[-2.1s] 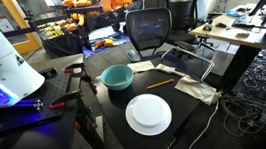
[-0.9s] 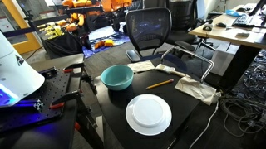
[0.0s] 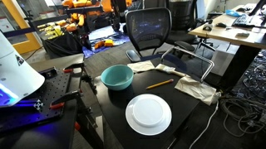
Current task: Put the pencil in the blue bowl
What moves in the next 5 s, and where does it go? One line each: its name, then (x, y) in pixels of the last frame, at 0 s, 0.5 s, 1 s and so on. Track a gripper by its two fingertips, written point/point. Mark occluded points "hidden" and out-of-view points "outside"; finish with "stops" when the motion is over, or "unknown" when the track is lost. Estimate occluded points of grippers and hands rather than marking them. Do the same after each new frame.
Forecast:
gripper: (124, 22)/(119, 17) (131, 24)/(125, 19) (141, 43)/(134, 36) (149, 59)/(142, 51) (155, 69)/(147, 60) (159, 77)/(151, 67) (163, 83)/(154, 72) (163, 85)/(155, 74) (162, 86)/(154, 76) (160, 88)/(153, 79) (159, 86)/(156, 83)

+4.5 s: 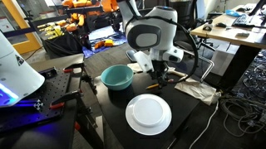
yellow pencil: (160, 84) (160, 84) (162, 82) (170, 69) (159, 54) (133, 49) (121, 54) (118, 63) (119, 70) (123, 73) (123, 74)
gripper: (160, 88)/(154, 79) (159, 86)/(156, 83) (160, 84)/(159, 83) (170, 70)/(169, 69) (158, 55)/(157, 54) (131, 49)/(130, 49) (121, 54)/(120, 53) (118, 64)/(116, 63) (119, 70)/(118, 69) (125, 73)/(120, 70) (131, 74)/(118, 67)

